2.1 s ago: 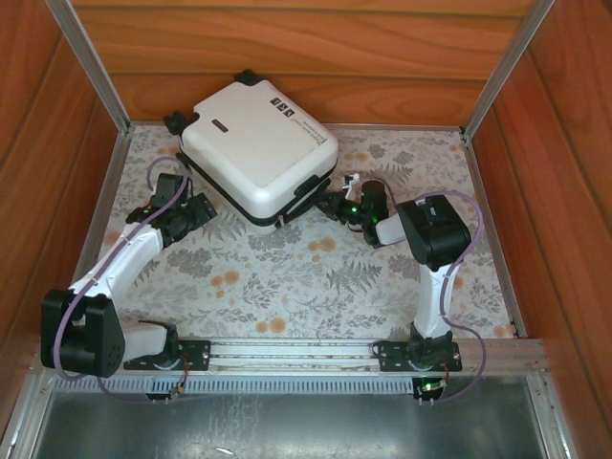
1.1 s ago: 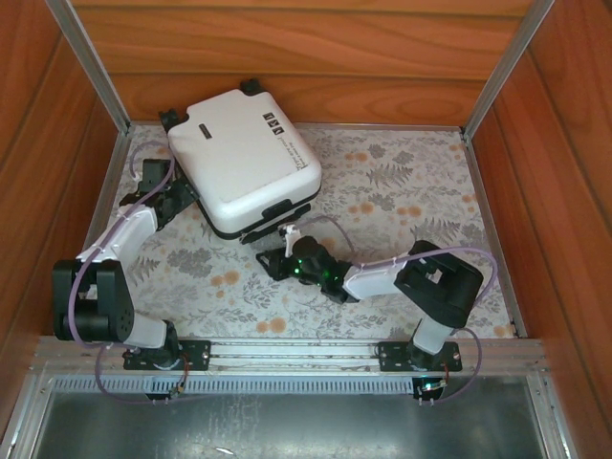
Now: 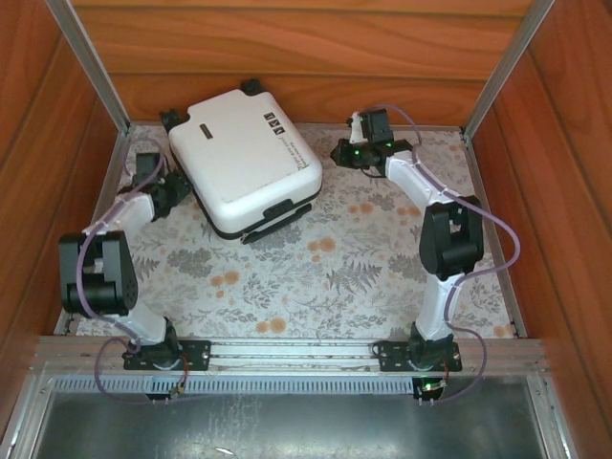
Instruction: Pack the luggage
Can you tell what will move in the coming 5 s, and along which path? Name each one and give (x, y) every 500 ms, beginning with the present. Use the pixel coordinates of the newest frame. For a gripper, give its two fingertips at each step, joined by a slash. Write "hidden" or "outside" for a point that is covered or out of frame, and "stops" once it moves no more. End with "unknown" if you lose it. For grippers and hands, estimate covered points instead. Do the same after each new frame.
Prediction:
robot's left gripper: (172, 201)/(188, 184) (176, 206)/(192, 190) (170, 156)/(196, 143) (186, 157)/(212, 147) (189, 157)/(213, 148) (191, 159)/(215, 150) (192, 160)/(215, 152) (194, 161)/(217, 153) (199, 163)/(221, 156) (217, 165)/(235, 162) (226, 162)/(232, 160)
robot's right gripper: (330, 155)/(335, 156) (308, 216)/(323, 210) (235, 263)/(252, 245) (232, 241)/(251, 229) (239, 246)/(255, 237) (242, 241)/(253, 235) (248, 239)/(257, 234) (242, 241)/(249, 236) (247, 237)/(248, 236) (254, 235)/(254, 235) (264, 232)/(264, 232)

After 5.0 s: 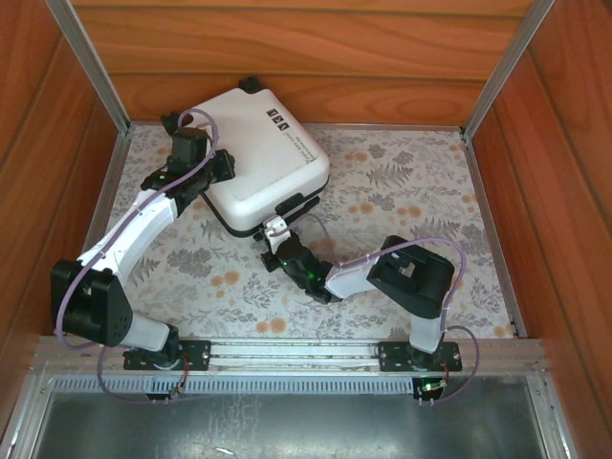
white hard-shell suitcase: (251, 159) (255, 158) (261, 157) (264, 157) stops
robot's left gripper: (226, 161)/(232, 160) (226, 155)/(226, 155) (224, 151)/(225, 151) (225, 148)/(225, 148) stops
robot's right gripper: (264, 232)/(264, 232) (284, 225)/(284, 225) (294, 220)/(294, 220) (317, 211)/(317, 211) (319, 211)/(319, 211) (319, 210)/(319, 210) (319, 204)/(319, 204) (331, 197)/(331, 197) (343, 185)/(343, 185) (348, 179)/(348, 179) (352, 171)/(352, 171)

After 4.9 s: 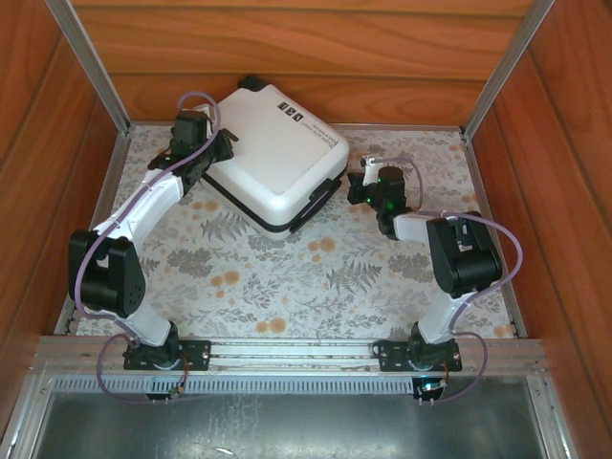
white hard-shell suitcase: (267, 156) (267, 155) (266, 152) (264, 152) (257, 154) (217, 176) (212, 178) (208, 181) (209, 182) (238, 180) (264, 178)
robot's left gripper: (224, 145)/(224, 145) (224, 144)/(224, 144) (223, 141)/(223, 141) (168, 201)/(191, 191) (156, 222)/(171, 204) (128, 219)/(142, 198) (135, 222)/(148, 205) (121, 219)/(146, 201) (112, 202)/(125, 185) (164, 190)/(180, 177) (196, 163)/(212, 152)
robot's right gripper: (351, 174)/(351, 174) (351, 158)/(351, 158) (353, 148)/(357, 148) (356, 115)/(360, 115) (321, 133)/(322, 133) (281, 192)/(282, 191) (287, 203)/(292, 199) (297, 198)/(305, 195) (287, 162)/(296, 161) (294, 157)/(304, 159) (325, 168)/(336, 170)

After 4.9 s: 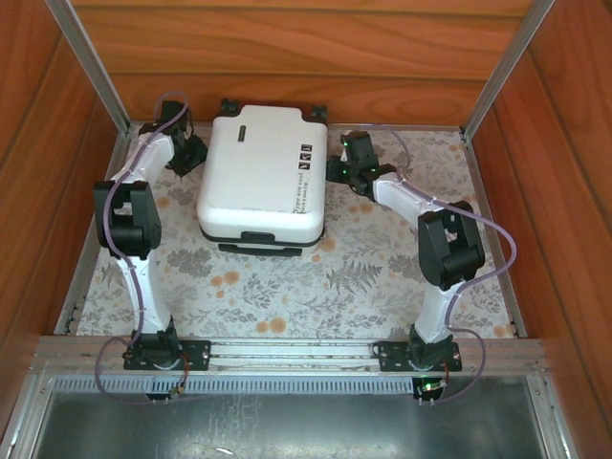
white hard-shell suitcase: (264, 179) (263, 177) (261, 177) (261, 177) (261, 177) (261, 176) (263, 172) (264, 170) (267, 164) (261, 168) (257, 169)
robot's left gripper: (194, 168)/(210, 157) (169, 165)/(191, 152) (206, 249)/(223, 240) (249, 289)/(266, 271) (246, 271)/(251, 250) (254, 258)/(258, 238) (262, 253)/(265, 236) (266, 244)/(267, 238) (270, 240)/(270, 235) (257, 246)/(257, 241) (250, 247)/(250, 242)
robot's right gripper: (322, 167)/(334, 169) (324, 163)/(335, 165) (355, 143)/(371, 147) (360, 167)/(378, 171) (354, 179)/(370, 183) (351, 182)/(366, 185) (349, 184)/(364, 187) (346, 191)/(361, 193) (343, 206)/(357, 204) (331, 233)/(344, 228) (307, 251)/(318, 239)

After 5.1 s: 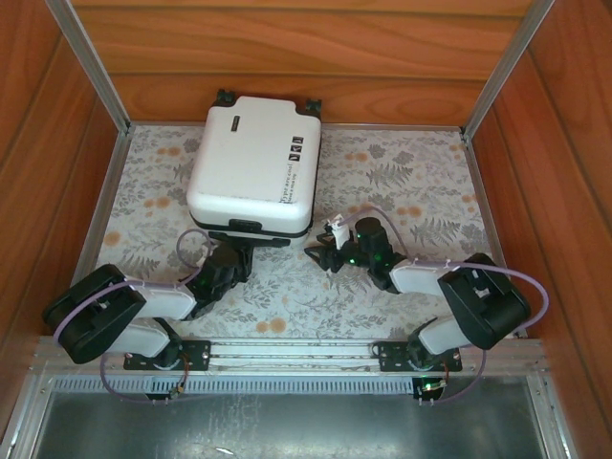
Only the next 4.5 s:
robot's left gripper: (249, 248)/(249, 243) (248, 248)/(248, 243) (245, 248)/(245, 244) (244, 249)/(244, 245) (244, 249)/(244, 245) (248, 269)/(260, 245) (143, 179)/(184, 166) (119, 240)/(150, 221) (157, 206)/(189, 202) (157, 203)/(190, 201)
robot's right gripper: (305, 250)/(316, 239) (301, 239)/(308, 233) (306, 236)/(308, 235) (314, 232)/(314, 232) (314, 226)/(319, 223) (351, 212)/(382, 207) (391, 202)/(428, 203) (389, 209)/(423, 209) (384, 206)/(416, 204) (391, 199)/(423, 201)

